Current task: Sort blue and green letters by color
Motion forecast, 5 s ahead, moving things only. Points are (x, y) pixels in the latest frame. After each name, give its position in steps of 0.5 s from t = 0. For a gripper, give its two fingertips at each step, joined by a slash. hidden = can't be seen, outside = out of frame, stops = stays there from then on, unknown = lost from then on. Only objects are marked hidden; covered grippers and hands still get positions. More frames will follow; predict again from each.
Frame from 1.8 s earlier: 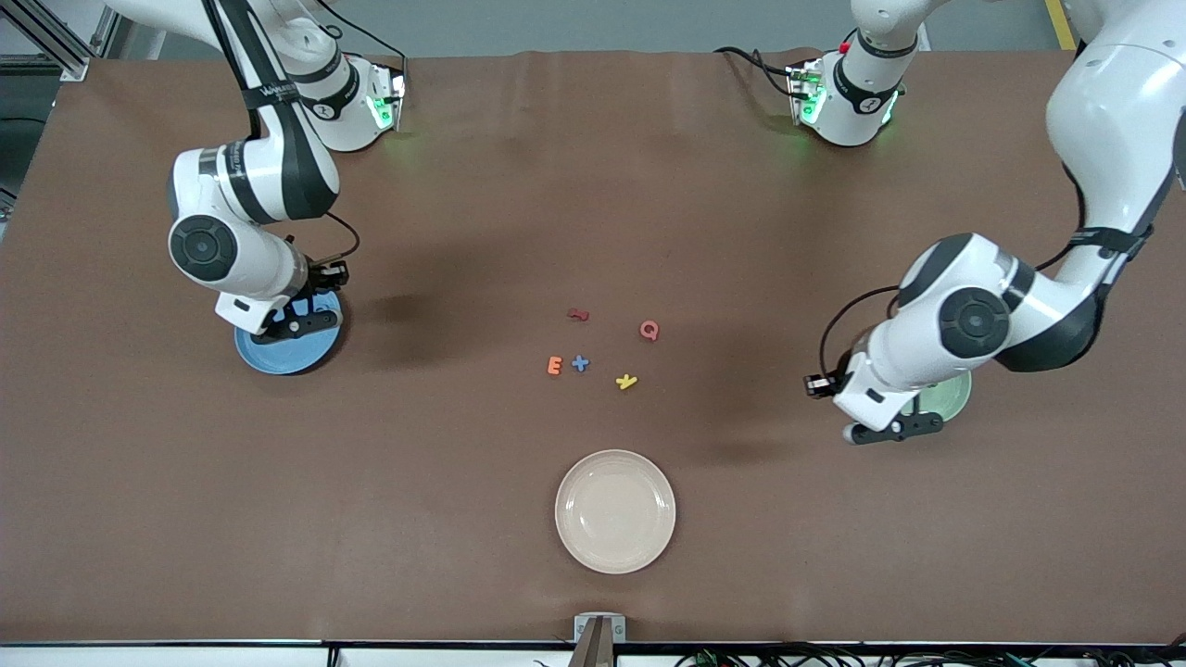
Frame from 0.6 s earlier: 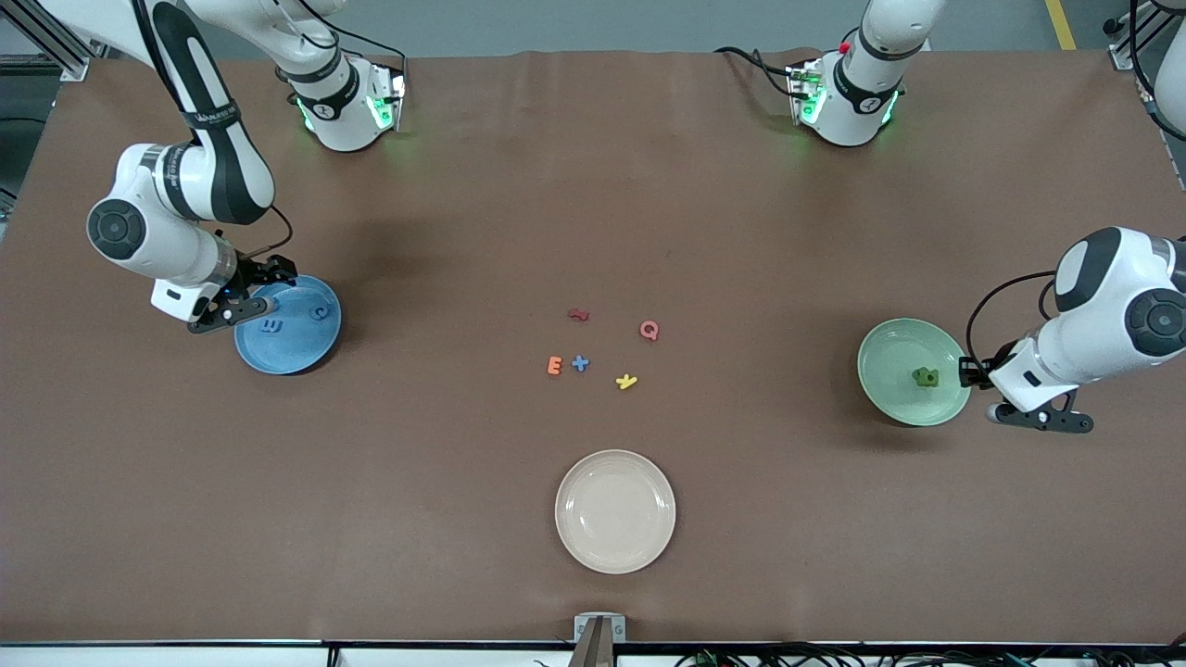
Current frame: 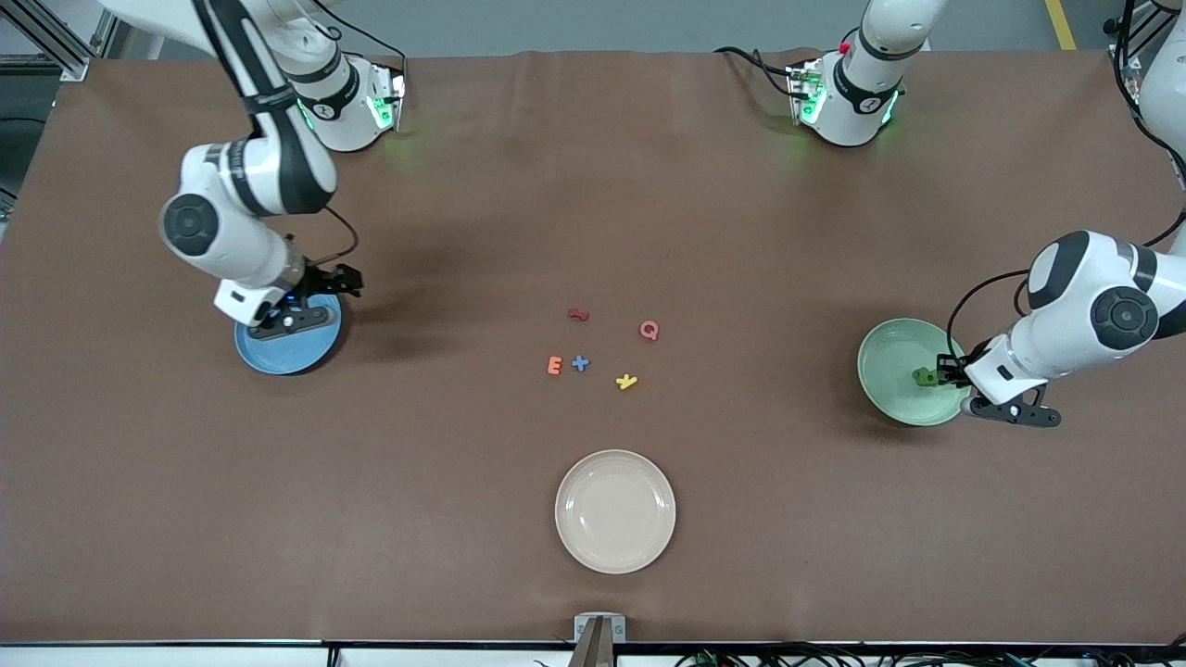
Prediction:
robot's left gripper: (943, 380)/(958, 383) (929, 382)/(944, 385) (924, 384)/(938, 386) (923, 382)/(937, 384) (923, 381)/(937, 383) (921, 380)/(940, 383) (917, 383)/(966, 392) (935, 399)/(990, 408) (916, 416)/(975, 425) (874, 430)/(934, 442) (849, 436)/(907, 447)
robot's right gripper: (305, 304)/(353, 292) (408, 309)/(460, 307) (502, 350)/(550, 360) (534, 351)/(565, 368) (560, 355)/(586, 373) (566, 357)/(591, 375) (572, 354)/(596, 372) (572, 355)/(594, 371) (578, 360)/(589, 368) (549, 361)/(561, 369) (469, 352)/(484, 357)

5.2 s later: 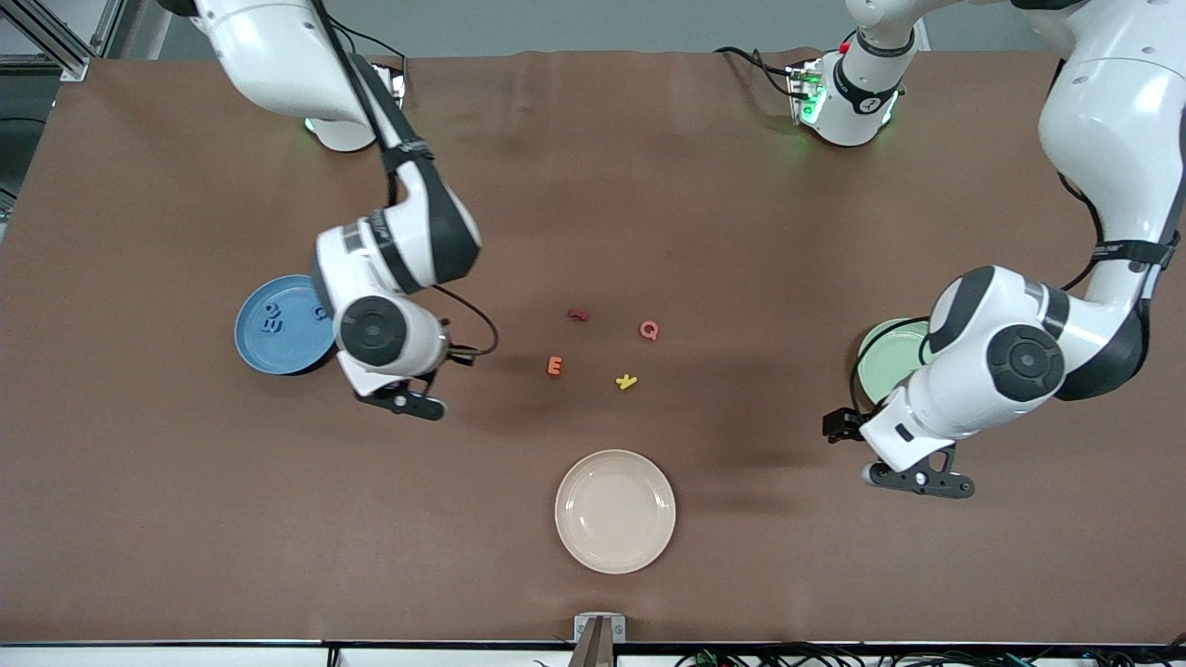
robot's left gripper: (833, 438)/(892, 447) (825, 424)/(888, 426) (881, 380)/(949, 372) (976, 311)/(1049, 296) (1020, 281)/(1097, 271) (1018, 276)/(1095, 266) (1019, 254)/(1097, 244) (1018, 247)/(1095, 238) (1000, 248)/(1077, 240) (993, 243)/(1070, 236) (995, 238)/(1072, 231)
robot's right gripper: (434, 347)/(449, 351) (340, 328)/(355, 329) (288, 318)/(301, 316) (279, 299)/(292, 296) (259, 300)/(303, 291) (216, 303)/(270, 296) (113, 296)/(183, 290) (85, 299)/(158, 295) (68, 297)/(142, 294) (73, 285)/(146, 283) (62, 262)/(135, 259)

